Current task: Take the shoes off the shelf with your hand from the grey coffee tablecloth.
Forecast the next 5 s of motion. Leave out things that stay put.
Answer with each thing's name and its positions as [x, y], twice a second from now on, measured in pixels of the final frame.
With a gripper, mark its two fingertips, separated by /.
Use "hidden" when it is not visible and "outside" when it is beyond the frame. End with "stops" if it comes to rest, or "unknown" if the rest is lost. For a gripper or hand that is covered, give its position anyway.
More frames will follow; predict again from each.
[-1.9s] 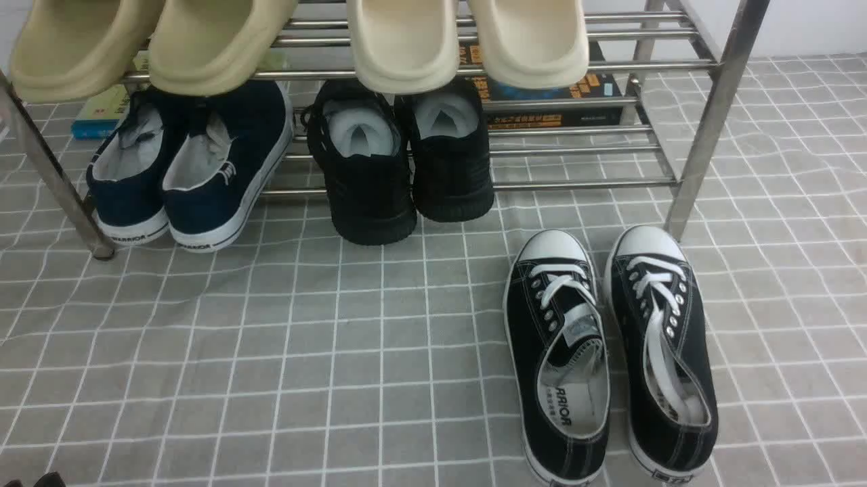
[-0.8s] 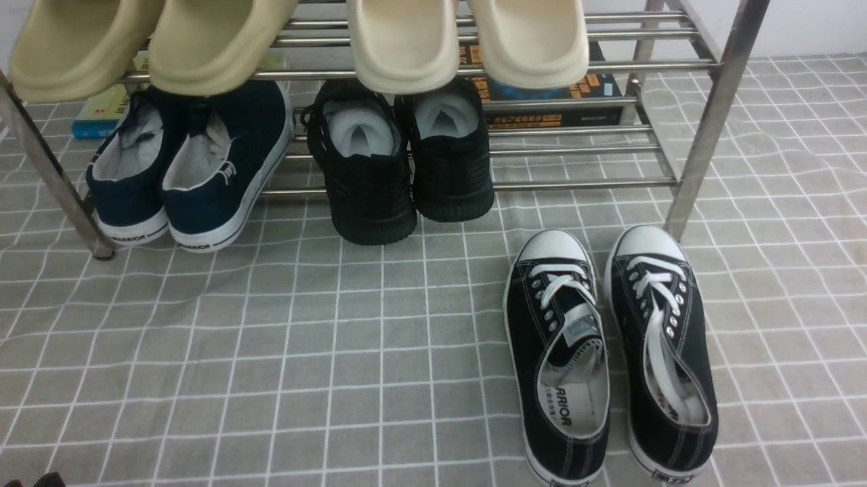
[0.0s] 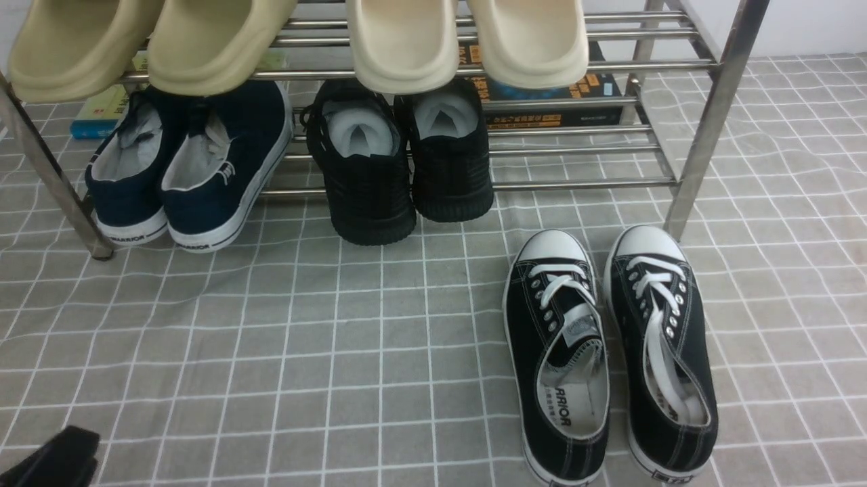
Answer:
navy slip-on shoe: [228, 160] [228, 160] [228, 160] [228, 160] [226, 162] [226, 164] [222, 226] [218, 301] [203, 326] [207, 358] [207, 358]
robot's left gripper: [76, 463]/[77, 440] [55, 323]/[56, 322] [119, 237]/[159, 188] [142, 229]/[167, 170] [161, 241]/[178, 184] [164, 239]/[177, 188] [188, 256]/[190, 251] [153, 363]/[157, 357] [134, 416]/[137, 409] [120, 437]/[147, 394] [76, 224]/[104, 180]

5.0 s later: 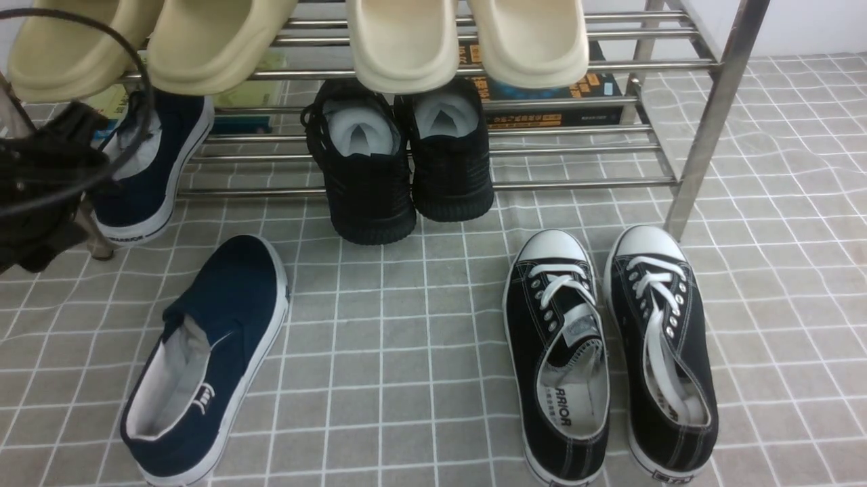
navy slip-on shoe: [148, 161] [148, 161] [149, 164] [122, 200] [95, 264] [89, 335] [92, 363] stops
robot's left gripper: [76, 224]/[104, 180] [77, 205]/[93, 162] [97, 222]/[111, 187] [96, 251]/[99, 246] outside outside/[7, 412] outside/[17, 402] outside [46, 399]/[46, 399] [6, 398]/[9, 398] outside/[3, 458]

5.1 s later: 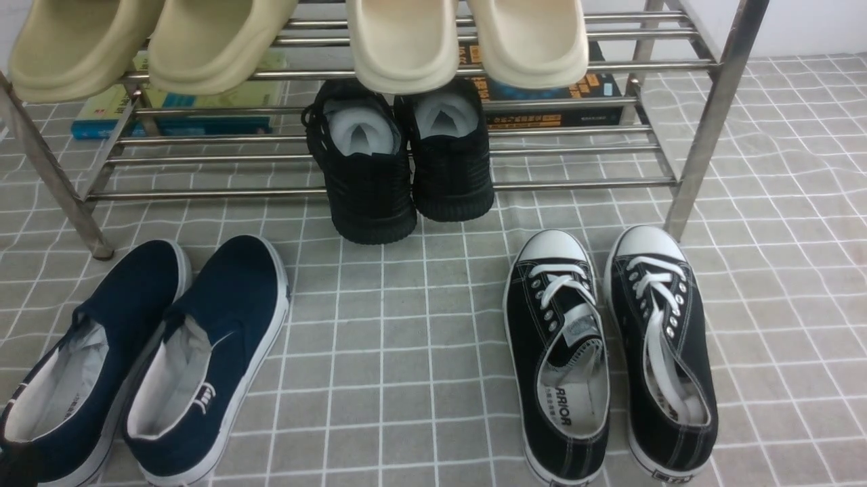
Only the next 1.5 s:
robot's left gripper: [23, 465]/[28, 464] outside stops

